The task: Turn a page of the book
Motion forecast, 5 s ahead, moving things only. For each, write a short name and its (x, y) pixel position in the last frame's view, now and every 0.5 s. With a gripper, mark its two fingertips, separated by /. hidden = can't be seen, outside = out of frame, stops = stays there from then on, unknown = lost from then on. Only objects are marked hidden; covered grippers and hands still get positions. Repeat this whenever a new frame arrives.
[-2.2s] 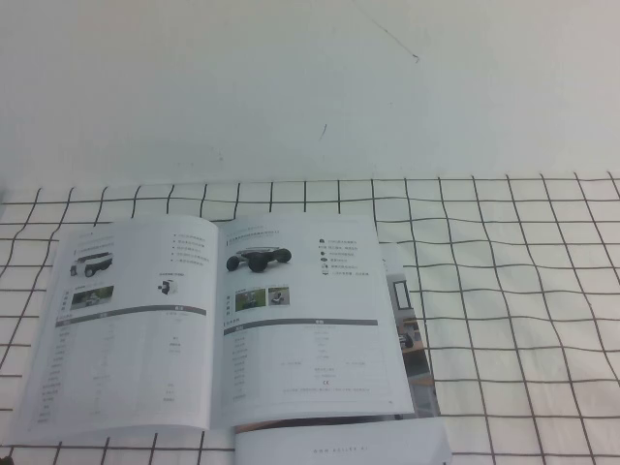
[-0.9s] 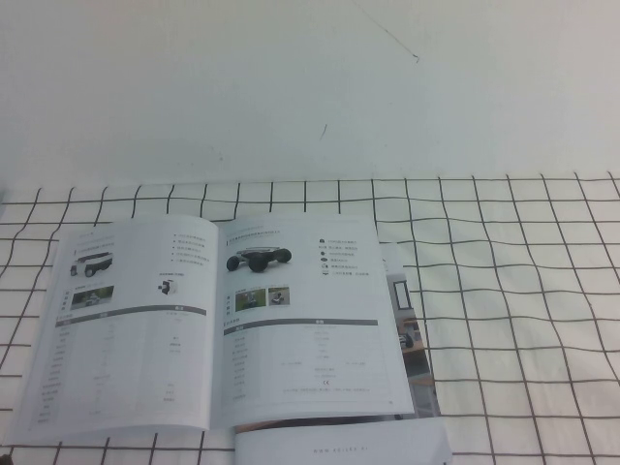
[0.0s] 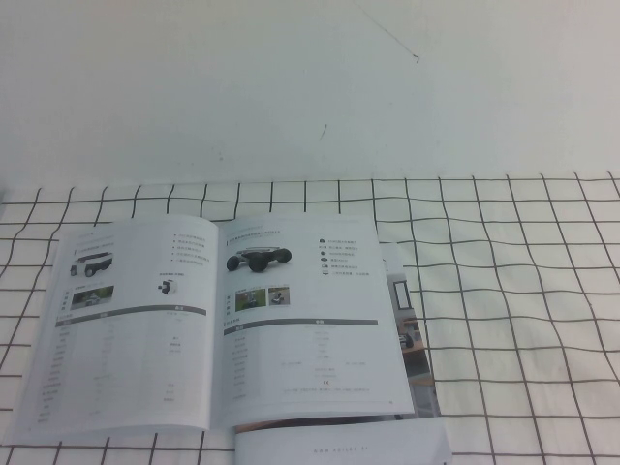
printed catalog page: (306, 320) (306, 320) (306, 320) (306, 320) (306, 320) (306, 320) (306, 319) (306, 317) (303, 313) (300, 308) (305, 310)
robot's left gripper: outside outside outside (170, 277)/(170, 277) (172, 297)/(172, 297) (182, 329)/(182, 329) (178, 332)/(178, 332) (183, 345)/(183, 345) stops
robot's right gripper: outside outside outside (603, 264)/(603, 264) (414, 317)/(414, 317) (362, 303)/(393, 292) (365, 303)/(398, 293) (370, 330)/(403, 323) (363, 330)/(396, 326) (334, 324)/(364, 328) (323, 298)/(352, 299)

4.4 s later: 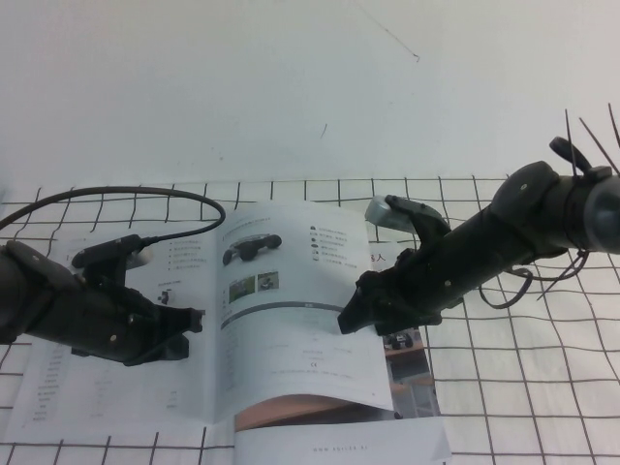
robot's left gripper: (183, 342)/(183, 342) (184, 342)/(184, 342) (183, 329)/(183, 329) (184, 334)/(184, 334) (185, 335)/(186, 335) (186, 335)/(186, 335) (188, 335)/(188, 335) (188, 335)/(188, 335) (189, 335)/(189, 335) (190, 336)/(190, 336) (197, 348)/(197, 348)
robot's right gripper: (344, 329)/(376, 331) (323, 299)/(353, 302) (336, 295)/(366, 291) (349, 306)/(381, 301) (356, 322)/(387, 315) (327, 317)/(355, 314) (357, 313)/(386, 307) (365, 335)/(394, 329) (326, 311)/(353, 312) (329, 293)/(358, 295) (353, 321)/(381, 314)

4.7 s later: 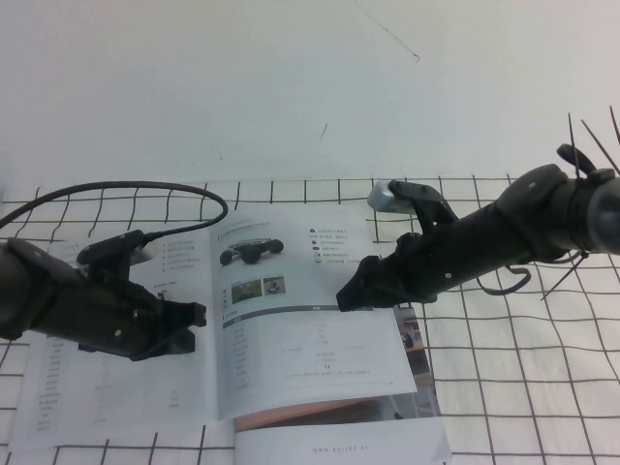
open product catalog: (214, 323) (215, 322) (215, 322) (216, 322) (216, 322) (216, 319) (219, 315) (221, 314) stops
printed catalog page: (305, 307) (306, 307) (307, 306) (308, 306) (305, 304) (288, 295) (265, 279) (259, 278) (253, 278) (247, 277) (247, 275)
robot's left gripper: (190, 337)/(190, 337) (199, 348)/(199, 348) (201, 345)/(201, 345) (202, 345)/(202, 345) (202, 345)/(202, 345) (203, 345)/(203, 345) (207, 340)/(207, 340) (211, 338)/(211, 338) (225, 335)/(225, 335) (196, 276)/(196, 276) (176, 292)/(176, 292)
robot's right gripper: (340, 302)/(369, 300) (350, 320)/(379, 314) (338, 299)/(367, 296) (358, 316)/(387, 308) (342, 324)/(371, 321) (318, 318)/(344, 321) (280, 295)/(303, 302) (256, 282)/(275, 290) (250, 288)/(265, 295) stops

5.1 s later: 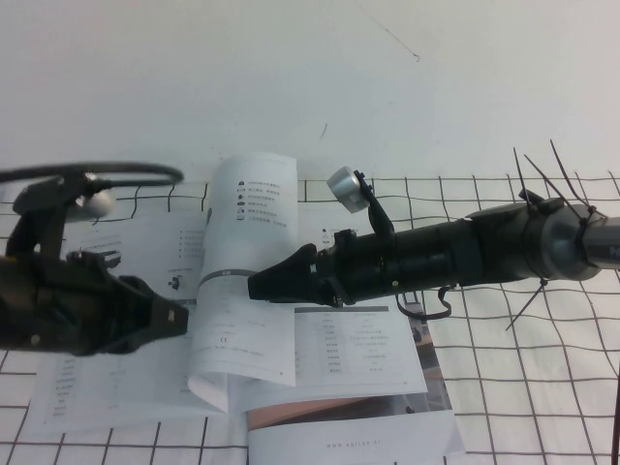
open product catalog: (225, 312) (225, 312) (225, 312) (225, 312) (219, 310) (212, 305) (211, 303) (218, 303) (224, 306) (229, 313) (231, 317)
printed catalog page: (247, 274) (247, 274) (247, 274) (246, 277) (258, 270) (209, 251) (174, 251) (159, 258) (145, 279) (140, 305) (142, 315)
robot's left gripper: (183, 313)/(183, 313) (222, 397)/(222, 397) (229, 400)/(229, 400) (224, 384)/(225, 384) (221, 373)/(221, 373) (212, 343)/(212, 343) (194, 316)/(195, 316) (196, 323)/(196, 323) (188, 351)/(188, 351) (192, 395)/(192, 395) (197, 346)/(198, 346)
robot's right gripper: (252, 288)/(268, 292) (251, 289)/(268, 292) (251, 289)/(268, 292) (250, 289)/(266, 293) (274, 265)/(284, 271) (315, 262)/(325, 260) (295, 324)/(296, 324) (339, 376)/(339, 376) (348, 384)/(348, 383) (350, 389)/(350, 388) (360, 347)/(361, 347)

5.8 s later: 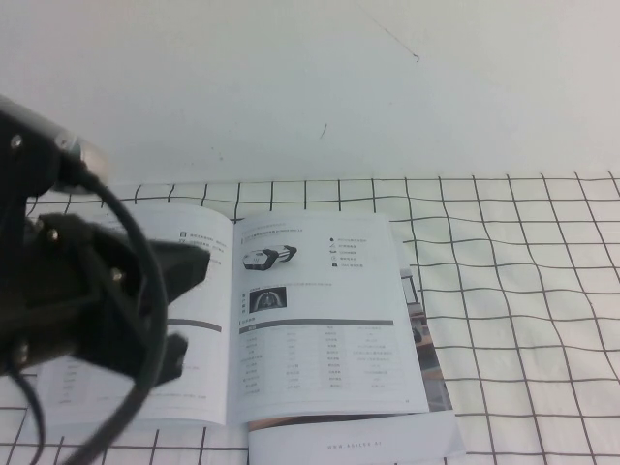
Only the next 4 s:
robot's left gripper: (200, 250)/(200, 250) outside outside outside outside outside outside stops

